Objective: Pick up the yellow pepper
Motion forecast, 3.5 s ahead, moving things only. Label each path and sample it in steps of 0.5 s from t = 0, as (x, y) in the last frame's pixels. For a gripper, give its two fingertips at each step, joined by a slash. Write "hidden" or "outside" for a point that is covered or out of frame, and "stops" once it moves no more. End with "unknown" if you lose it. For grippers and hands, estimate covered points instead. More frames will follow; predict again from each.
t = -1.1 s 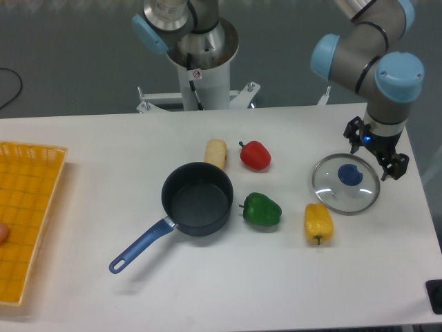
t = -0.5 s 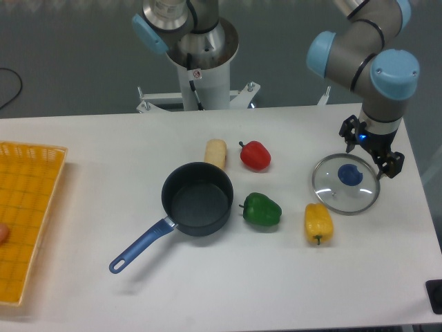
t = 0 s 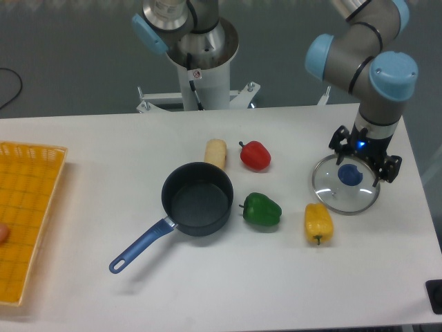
yellow bell pepper: (318, 223) (318, 223) (318, 223) (318, 223) (318, 223) (318, 216) (317, 207) (316, 200)
gripper: (377, 181)/(342, 161) (371, 198)/(331, 189) (360, 211)/(321, 210) (346, 222)/(308, 220) (341, 224)/(304, 222) (334, 224)/(310, 222) (338, 220)/(316, 217) (326, 201)/(304, 191)

